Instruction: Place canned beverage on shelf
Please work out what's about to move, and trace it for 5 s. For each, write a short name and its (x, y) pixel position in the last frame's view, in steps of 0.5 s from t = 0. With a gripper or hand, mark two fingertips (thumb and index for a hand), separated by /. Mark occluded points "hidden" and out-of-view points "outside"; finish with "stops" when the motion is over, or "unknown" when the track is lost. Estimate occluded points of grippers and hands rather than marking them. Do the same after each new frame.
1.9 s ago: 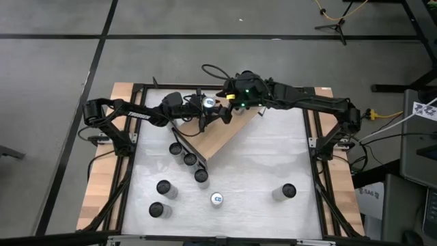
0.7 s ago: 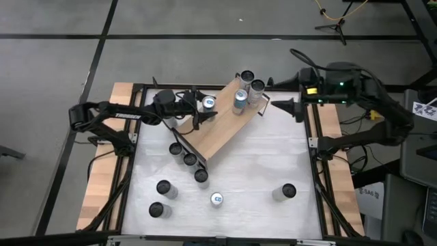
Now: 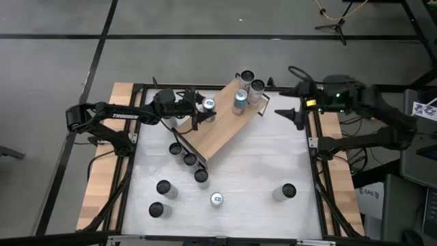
silver and blue beverage can: (209, 110) (210, 111) (216, 106) (223, 100) (229, 95) stops
robot's left gripper: (215, 101)/(217, 113) (216, 103)/(217, 112) (222, 98)/(223, 107) (231, 86)/(234, 94) (234, 87)/(237, 95) (233, 86)/(236, 94) (233, 85)/(237, 95) (232, 84)/(237, 95) (233, 82)/(238, 94) (232, 74)/(237, 87) (229, 73)/(233, 87)
robot's right gripper: (274, 111)/(279, 95) (264, 129)/(264, 114) (259, 133)/(259, 118) stops

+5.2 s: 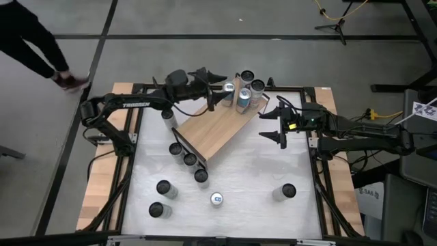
silver and blue beverage can: (228, 94) (228, 93) (228, 93) (229, 93) (229, 93) (229, 93) (229, 93) (229, 93) (229, 95) (229, 100) (227, 105)
robot's left gripper: (227, 79)/(231, 92) (225, 88)/(228, 100) (223, 80)/(226, 93) (220, 65)/(225, 79) (229, 68)/(234, 81) (229, 72)/(235, 85) (231, 76)/(237, 89) (230, 77)/(235, 90) (233, 84)/(235, 93) (233, 88)/(233, 97) (233, 93)/(231, 102)

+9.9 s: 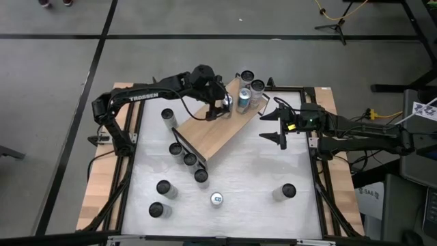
human hand: outside outside outside outside outside (53, 24)/(57, 18) (30, 49)/(37, 50) (21, 112)/(30, 114) outside outside outside
robot's left gripper: (232, 97)/(230, 111) (230, 95)/(232, 109) (229, 95)/(233, 109) (229, 95)/(234, 109) (230, 97)/(233, 106) (230, 97)/(230, 106) (228, 91)/(229, 100) (228, 90)/(229, 101) (228, 90)/(229, 102) (232, 81)/(233, 93) (224, 76)/(225, 88)

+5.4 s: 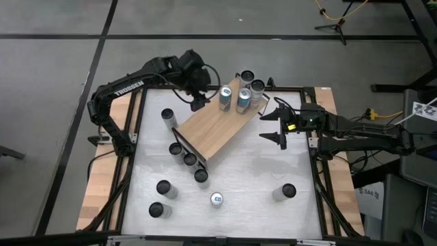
silver and blue beverage can: (225, 99) (225, 99) (228, 98) (231, 96) (233, 95) stops
robot's left gripper: (208, 93)/(210, 102) (214, 97)/(216, 104) (221, 92)/(222, 99) (225, 87)/(227, 94) (227, 85)/(229, 92) (226, 85)/(228, 92) (212, 98)/(214, 105) (204, 108)/(206, 115) (201, 103)/(206, 115) (195, 101)/(202, 117) (200, 118)/(204, 133)

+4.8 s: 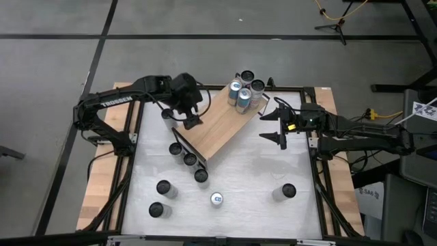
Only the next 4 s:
robot's left gripper: (198, 109)/(203, 124) (203, 133)/(204, 150) (202, 148)/(203, 169) (204, 163)/(204, 184) (203, 164)/(203, 185) (203, 168)/(204, 188) (205, 170)/(206, 190) (204, 172)/(205, 190) (203, 178)/(204, 190)

